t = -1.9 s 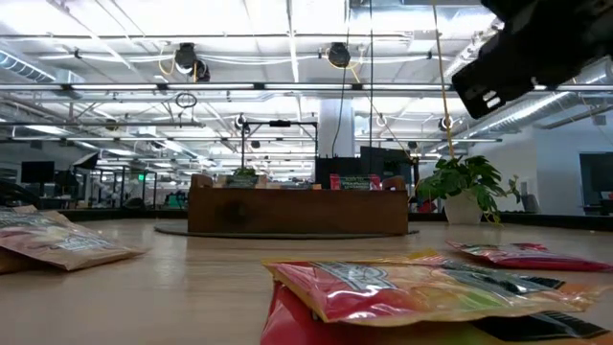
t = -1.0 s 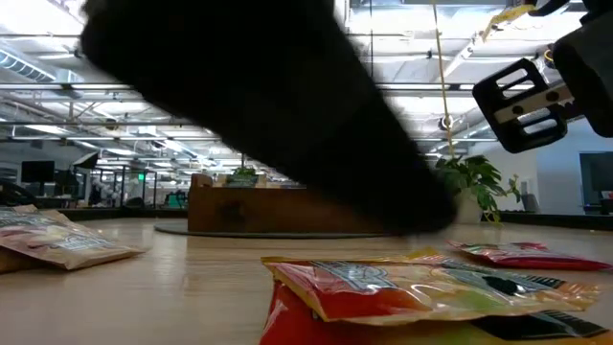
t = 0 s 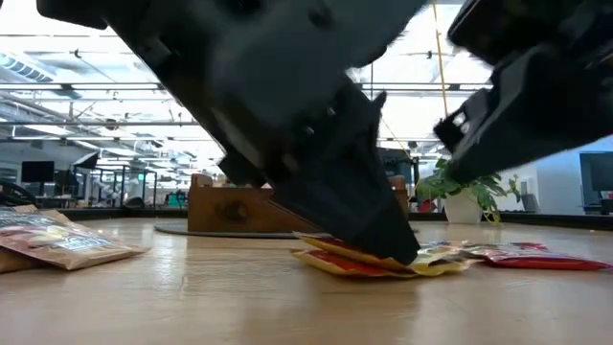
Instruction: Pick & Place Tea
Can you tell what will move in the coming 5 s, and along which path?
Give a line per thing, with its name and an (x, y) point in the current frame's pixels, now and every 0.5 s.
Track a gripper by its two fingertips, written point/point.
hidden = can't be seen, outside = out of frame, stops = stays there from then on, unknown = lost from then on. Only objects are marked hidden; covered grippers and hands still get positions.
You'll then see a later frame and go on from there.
orange and red tea packet: (388, 252) (398, 250) (402, 245) (402, 244) (405, 243) (356, 248) (360, 248) (370, 246) (384, 243) (390, 240) (397, 237)
orange and red tea packet: (382, 263) (392, 261) (398, 255) (401, 252) (404, 251) (357, 258) (359, 259) (366, 257) (377, 251) (381, 250) (385, 248)
red tea packet: (530, 256) (531, 256) (542, 254) (552, 254) stops
left gripper: (410, 261)/(404, 254) (425, 263)/(419, 255) (428, 258)/(421, 250) (430, 255)/(424, 248) (433, 254)/(426, 247) (390, 215)/(381, 206) (368, 243)/(361, 234) (375, 261)/(369, 251) (402, 259)/(396, 251) (395, 256)/(390, 248) (388, 253)/(383, 245)
right gripper: (456, 182)/(448, 172) (445, 227)/(436, 219) (436, 239)/(426, 231) (433, 243)/(422, 235) (433, 243)/(421, 236) (443, 232)/(434, 225) (440, 222)/(432, 216) (435, 226)/(429, 219) (429, 241)/(423, 234) (423, 242)/(416, 234) (418, 242)/(410, 235)

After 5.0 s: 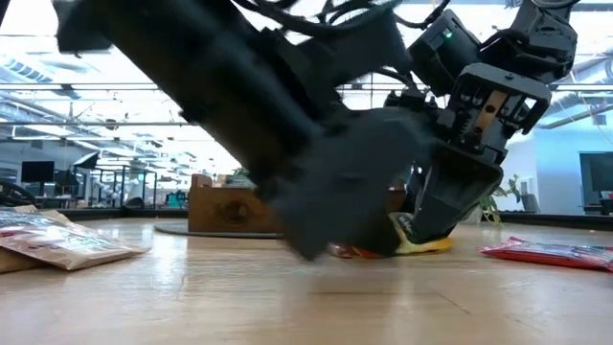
orange and red tea packet: (397, 237) (406, 187) (415, 138) (381, 108) (337, 131) (317, 158) (304, 183) (298, 191) stops
orange and red tea packet: (385, 248) (391, 249) (397, 250) stops
left gripper: (388, 253)/(383, 245) (369, 223)/(362, 216) (350, 192)/(341, 186) (292, 207)/(282, 200) (86, 219)/(121, 196) (28, 217)/(77, 193) (15, 213)/(68, 192) (12, 213)/(67, 190) (2, 200)/(44, 180) outside outside
right gripper: (418, 242)/(410, 235) (435, 189)/(427, 182) (452, 136)/(444, 129) (411, 106)/(403, 100) (358, 125)/(352, 120) (335, 151)/(330, 147) (319, 177)/(314, 173) (323, 186)/(316, 180) (311, 123)/(314, 118) outside outside

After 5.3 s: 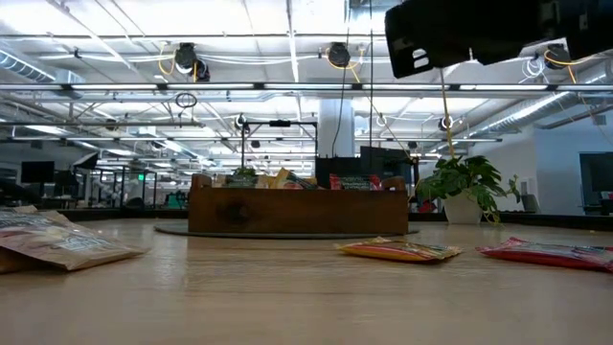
beige tea packet: (50, 241) (50, 241) (50, 241) (50, 241) (41, 241) (18, 244) (6, 247) (6, 245) (14, 250) stops
left gripper: outside outside outside outside outside (6, 222)/(13, 209) (14, 217)/(32, 206) outside outside outside outside
right gripper: outside outside outside (202, 180)/(199, 170) (192, 177)/(189, 167) (182, 162)/(178, 153) (190, 200)/(182, 191) (180, 232)/(164, 223) (184, 234)/(167, 226) stops

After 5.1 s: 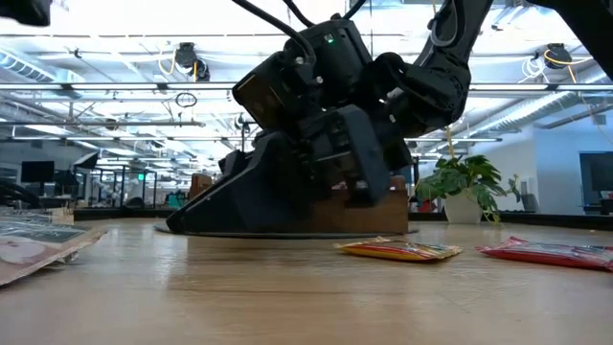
beige tea packet: (17, 250) (63, 246) (109, 242) (138, 241) (158, 233) (196, 214) (230, 144) (255, 87) (249, 131) (245, 163) (245, 177)
beige tea packet: (14, 244) (66, 243) (118, 241) (151, 240) (159, 239) (173, 239) (177, 238) stops
wooden tea box: (298, 208) (299, 208) (301, 208) (302, 208) (306, 208) (312, 208) stops
left gripper: outside outside outside (100, 255)/(115, 241) (102, 225)/(116, 213) (109, 161)/(119, 153) (84, 140)/(96, 133) (51, 132)/(66, 124) (19, 128)/(29, 120) (0, 127)/(8, 118) (0, 127)/(8, 118)
right gripper: (185, 232)/(170, 225) (190, 215)/(179, 216) (196, 198)/(189, 207) (201, 204)/(193, 208) (216, 220)/(205, 211) (240, 207)/(234, 198) (263, 139)/(259, 132) (280, 83)/(275, 77) (272, 124)/(267, 118) (268, 154)/(263, 148) (270, 166)/(263, 160)

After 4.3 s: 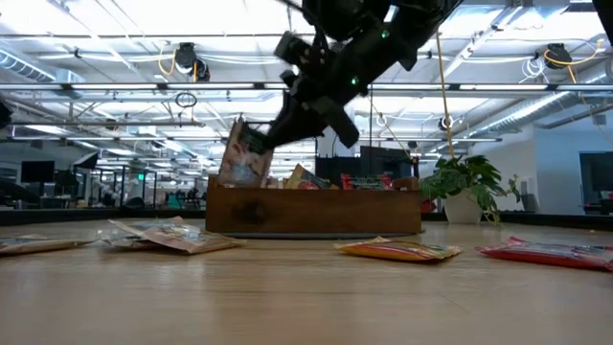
orange and red tea packet: (307, 190) (307, 190) (307, 190) (307, 190) (307, 190) (307, 190) (309, 191) (311, 195) (314, 198) stops
beige tea packet: (245, 157) (245, 172) (244, 186) (245, 191) (245, 191) (245, 191) (247, 191) (251, 192) (254, 192) stops
right gripper: (267, 149)/(262, 143) (269, 161)/(263, 155) (271, 174)/(263, 168) (269, 163)/(263, 153) (258, 145)/(253, 137) (248, 134)/(243, 129) (257, 156)/(252, 151) (263, 168)/(258, 163) (270, 179)/(265, 175) (271, 176)/(266, 172) (263, 152)/(259, 148)

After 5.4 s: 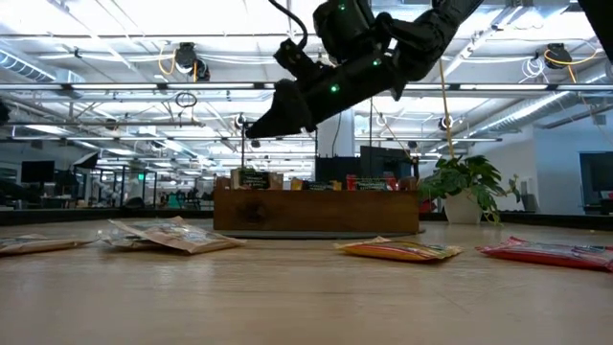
left gripper: (0, 125)/(5, 115) (0, 125)/(2, 115) (0, 125)/(2, 115) (0, 125)/(3, 115) (0, 125)/(3, 115) (0, 125)/(3, 115) (0, 125)/(3, 115) (30, 125)/(37, 118) (154, 101)/(159, 97) (172, 191)/(178, 187) (190, 209)/(195, 205)
right gripper: (249, 137)/(245, 133) (238, 149)/(234, 145) (239, 171)/(235, 165) (233, 177)/(228, 172) (247, 195)/(242, 190) (240, 180)/(237, 176) (293, 137)/(289, 133) (358, 127)/(354, 122) (416, 138)/(410, 132) (456, 189)/(449, 183) (444, 210)/(437, 202)

